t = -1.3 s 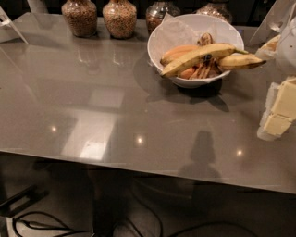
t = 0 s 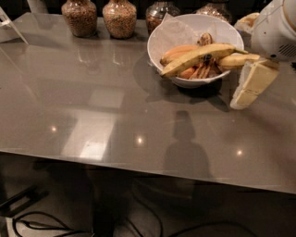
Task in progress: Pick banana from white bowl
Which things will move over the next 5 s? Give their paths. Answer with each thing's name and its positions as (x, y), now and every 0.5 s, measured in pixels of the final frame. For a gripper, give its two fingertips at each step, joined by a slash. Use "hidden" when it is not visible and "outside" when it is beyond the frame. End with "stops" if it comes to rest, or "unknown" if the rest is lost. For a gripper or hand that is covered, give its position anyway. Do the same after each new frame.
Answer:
yellow banana: (200, 56) (200, 56) (200, 56) (200, 56) (200, 56) (200, 56) (200, 56) (200, 56) (200, 56) (204, 54) (208, 52)
robot gripper: (236, 106)/(236, 26) (213, 83)/(207, 8) (206, 72)/(199, 1) (206, 70)/(199, 4) (204, 73)/(197, 17) (202, 76)/(195, 30) (201, 76)/(194, 37) (199, 70)/(195, 45) (199, 68)/(195, 48) (203, 65)/(197, 46) (207, 62)/(199, 44)

